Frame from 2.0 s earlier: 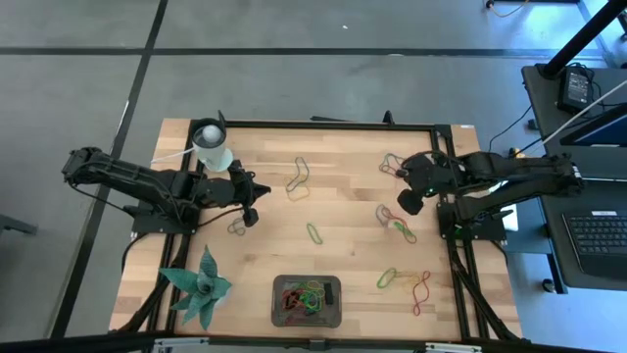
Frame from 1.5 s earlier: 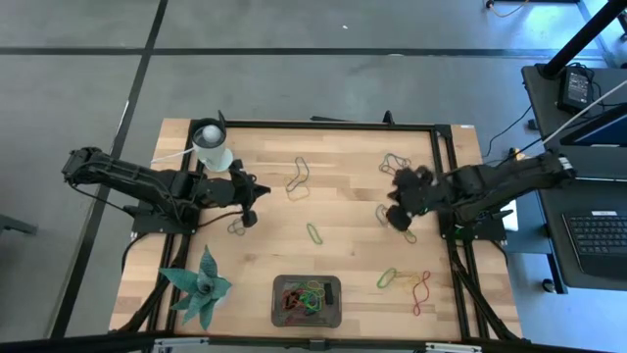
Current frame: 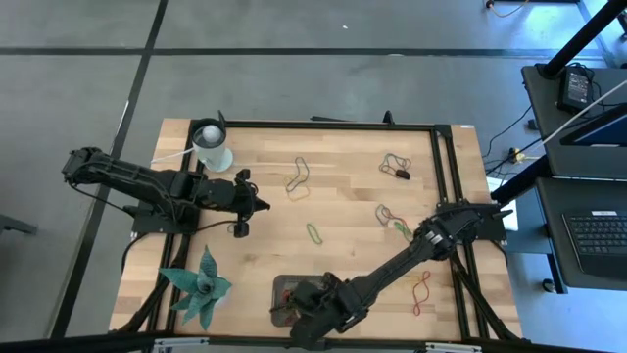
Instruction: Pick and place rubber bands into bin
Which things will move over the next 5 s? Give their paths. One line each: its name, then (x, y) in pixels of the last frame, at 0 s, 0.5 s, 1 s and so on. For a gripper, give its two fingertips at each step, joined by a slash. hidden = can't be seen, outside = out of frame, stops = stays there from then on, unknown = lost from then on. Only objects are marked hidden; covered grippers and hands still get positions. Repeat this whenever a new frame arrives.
robot's left gripper: (270, 207)/(270, 207) (270, 207)/(270, 207) (270, 207)/(270, 207) (270, 207)/(270, 207) (270, 206)/(270, 206) (270, 199)/(270, 199) (269, 192)/(269, 192) stops
robot's right gripper: (304, 308)/(304, 308) (307, 311)/(308, 310) (308, 312)/(313, 306) (314, 303)/(317, 299) (322, 289)/(322, 289) (329, 284)/(329, 284) (346, 270)/(346, 270) (374, 242)/(374, 242) (384, 214)/(385, 212) (385, 183)/(388, 181) (392, 157)/(399, 155)

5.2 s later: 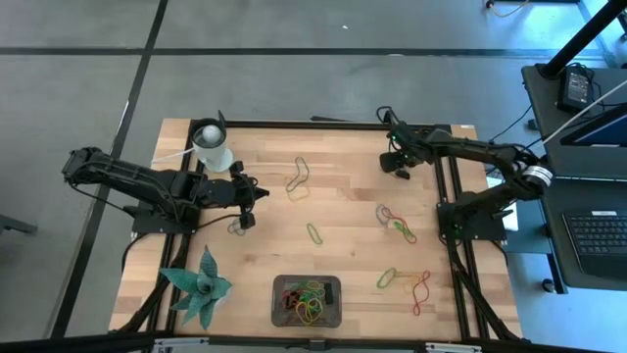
robot's right gripper: (398, 161)/(405, 159) (398, 160)/(407, 159) (389, 160)/(398, 158) (391, 163)/(392, 163) (391, 151)/(391, 151) (383, 156)/(390, 153) (382, 161)/(392, 157) (383, 162)/(383, 162) (394, 152)/(394, 152) (401, 157)/(401, 157) (376, 187)/(376, 187)

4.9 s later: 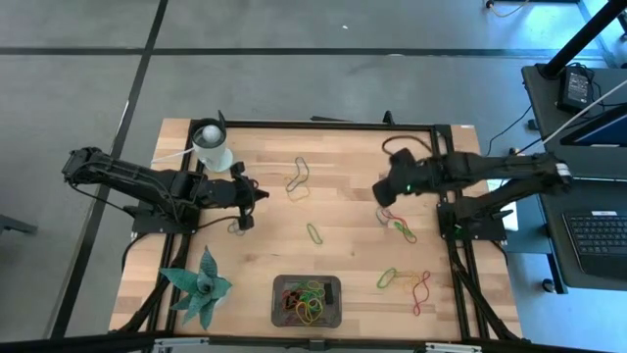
robot's left gripper: (269, 194)/(269, 195) (264, 212)/(264, 212) (262, 220)/(262, 220) (262, 221)/(262, 221) (261, 222)/(261, 222) (262, 222)/(262, 222) (263, 219)/(263, 220) (263, 210)/(263, 211) (265, 201)/(265, 201) (263, 202)/(264, 206) (256, 191)/(260, 196)
robot's right gripper: (384, 182)/(384, 182) (331, 228)/(331, 228) (311, 294)/(311, 294) (316, 306)/(316, 306) (315, 300)/(318, 296) (312, 303)/(316, 298) (322, 287)/(322, 287) (343, 273)/(343, 273) (377, 248)/(377, 248) (381, 234)/(381, 234) (380, 205)/(380, 205)

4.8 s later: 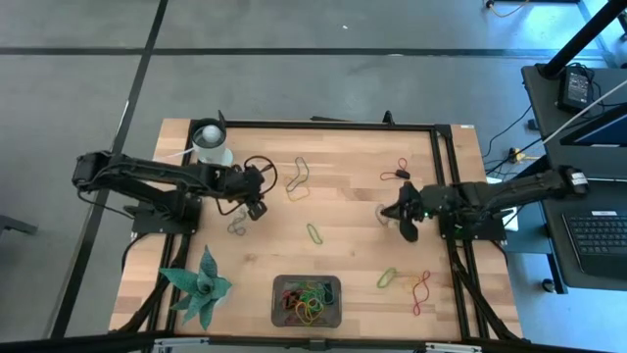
gray rubber band: (236, 227) (236, 227) (236, 227) (239, 228) (255, 227) hidden hidden hidden hidden (307, 309) (307, 309)
robot's left gripper: (261, 192)/(264, 197) (246, 198)/(251, 204) (235, 217)/(242, 224) (244, 219)/(244, 219) (260, 209)/(260, 209) (294, 235)/(294, 235) (313, 291)/(313, 291) (307, 302)/(307, 303) (305, 298)/(307, 306) (320, 267)/(320, 267) (322, 232)/(322, 232)
robot's right gripper: (381, 215)/(381, 214) (381, 198)/(381, 198) (381, 196)/(381, 196) (381, 196)/(381, 196) (382, 208)/(382, 208) (387, 213)/(387, 213) (387, 213)/(387, 213) (387, 213)/(387, 213) (387, 213)/(387, 213) (387, 213)/(387, 213) (385, 209)/(385, 208)

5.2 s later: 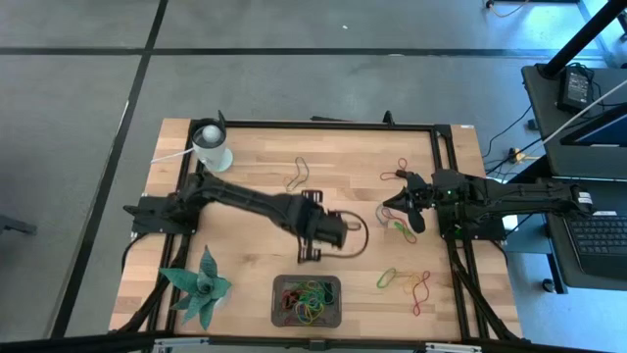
robot's left gripper: (318, 226)/(318, 226) (291, 209)/(291, 209) (269, 196)/(269, 196) stops
robot's right gripper: (383, 205)/(383, 205) (379, 194)/(379, 194) (365, 170)/(365, 170) (378, 156)/(379, 156) (396, 163)/(403, 159) (399, 168)/(406, 161) (402, 174)/(407, 166) (404, 180)/(408, 174) (406, 175)/(406, 175) (407, 164)/(408, 164) (376, 181)/(376, 181)

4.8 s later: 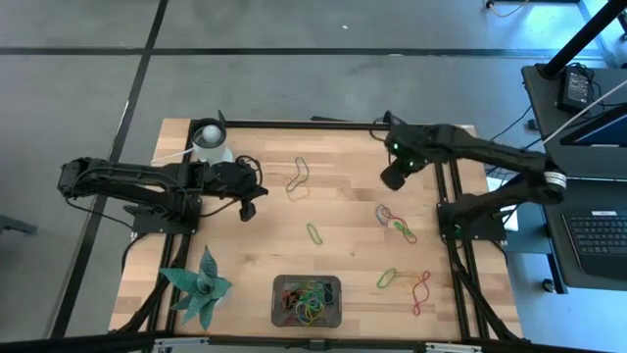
robot's left gripper: (268, 192)/(268, 192) (267, 192)/(267, 192) (262, 198)/(262, 198) (259, 200)/(259, 200) (259, 201)/(259, 201) (259, 201)/(259, 201) (259, 201)/(259, 201) (259, 201)/(259, 201) (259, 201)/(259, 201) (262, 199)/(262, 199) (262, 195)/(262, 195)
robot's right gripper: (397, 169)/(397, 168) (343, 199)/(343, 198) (305, 237)/(305, 237) (312, 288)/(312, 288) (316, 301)/(316, 301) (313, 303)/(316, 298) (315, 303)/(320, 294) (321, 284)/(324, 279) (337, 270)/(338, 269) (351, 269)/(351, 269) (397, 271)/(398, 271)

